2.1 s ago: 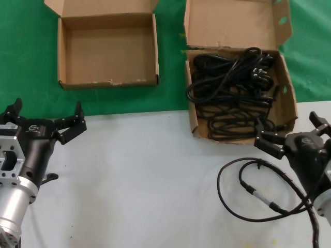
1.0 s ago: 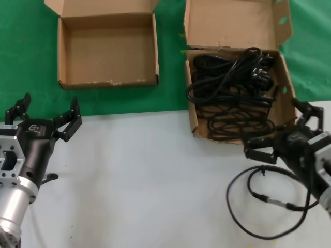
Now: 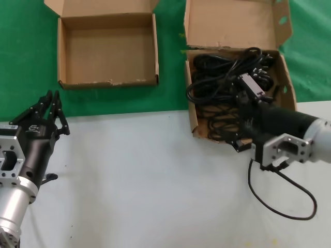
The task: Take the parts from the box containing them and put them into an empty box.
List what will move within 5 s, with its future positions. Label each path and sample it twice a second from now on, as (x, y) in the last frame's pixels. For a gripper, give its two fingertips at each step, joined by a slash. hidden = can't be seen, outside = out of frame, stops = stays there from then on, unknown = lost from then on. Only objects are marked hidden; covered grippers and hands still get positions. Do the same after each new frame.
bundled black power cord: (230, 76) (230, 76) (230, 76) (216, 58) (195, 27) (168, 6) (115, 29) (122, 40) (129, 43) (129, 45) (119, 55)
robot's right gripper: (221, 132)/(220, 82) (216, 115)/(214, 72) (209, 100)/(210, 73) (207, 87)/(207, 77) (206, 37)/(207, 31) (129, 3)/outside (98, 39)/(98, 33) (110, 38)/(109, 26) (126, 28)/outside (127, 34)/outside (122, 37)/outside

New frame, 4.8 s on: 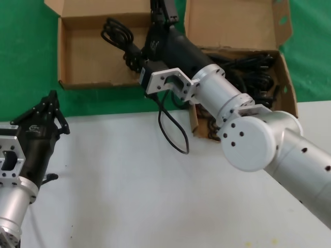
bundled black power cord: (128, 47) (105, 68) (96, 77) stops
robot's left gripper: (51, 91)/(55, 92) (51, 91)/(55, 92) (51, 91)/(55, 92) (51, 92)/(55, 92) (44, 93)/(59, 93) (33, 96)/(67, 97) (22, 100)/(72, 101) (16, 103)/(74, 104) stops
robot's right gripper: (126, 41)/outside (115, 31)/outside (126, 17)/outside (139, 18)/outside (158, 34)/outside (181, 55)/(231, 13) (205, 76)/(257, 46) (229, 96)/(282, 77) (253, 116)/(306, 106) (255, 118)/(309, 109) (255, 118)/(309, 109)

